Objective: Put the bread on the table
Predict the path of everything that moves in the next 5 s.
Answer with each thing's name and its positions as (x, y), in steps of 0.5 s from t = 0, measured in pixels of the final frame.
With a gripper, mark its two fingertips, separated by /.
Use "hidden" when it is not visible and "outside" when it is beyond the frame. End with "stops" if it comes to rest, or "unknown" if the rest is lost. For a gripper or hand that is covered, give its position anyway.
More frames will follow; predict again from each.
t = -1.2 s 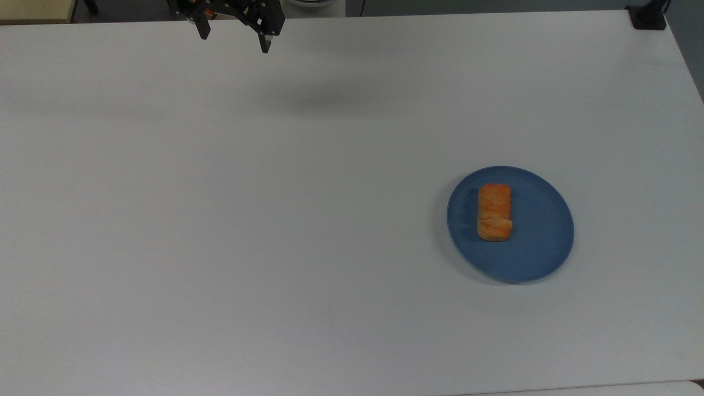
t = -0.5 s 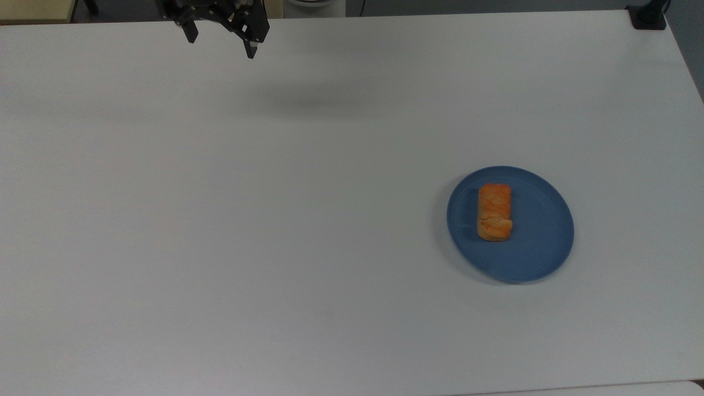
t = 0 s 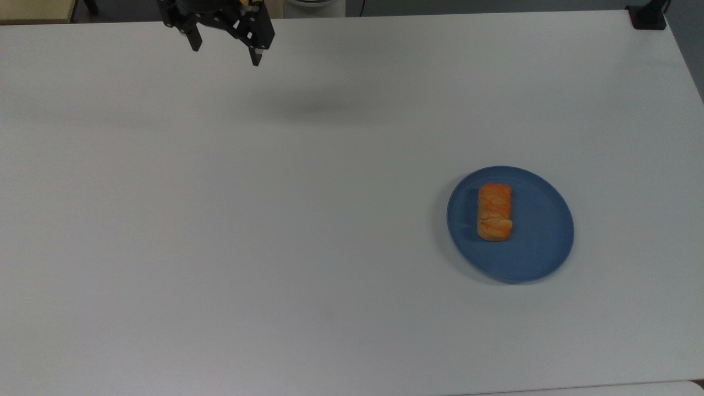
orange bread roll: (495, 212) (495, 212) (495, 212) (495, 212) (495, 212) (496, 213) (497, 215) (498, 215) (496, 209) (487, 198) (483, 195)
gripper: (202, 48)/(257, 61) (288, 84)/(346, 91) (398, 149)/(457, 152) (458, 186)/(512, 189) (474, 203)/(524, 208) (475, 213)/(514, 217) (488, 217)/(503, 218) (492, 219)/(502, 220) (494, 213)/(502, 214) (480, 199)/(488, 200) (478, 196)/(487, 197)

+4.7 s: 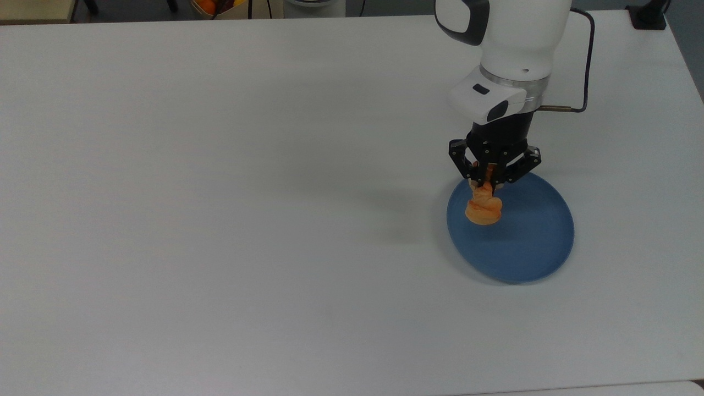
orange bread roll: (484, 195) (483, 194) (478, 151) (458, 94) (458, 87) (462, 91) stops
gripper: (479, 196)/(488, 197) (478, 196)/(486, 197) (473, 153)/(482, 154) (452, 95)/(460, 96) (453, 89)/(462, 89) (457, 93)/(466, 93) (452, 94)/(470, 94) (444, 90)/(485, 91) (437, 83)/(484, 88) (325, 61)/(382, 69) (214, 54)/(270, 66)

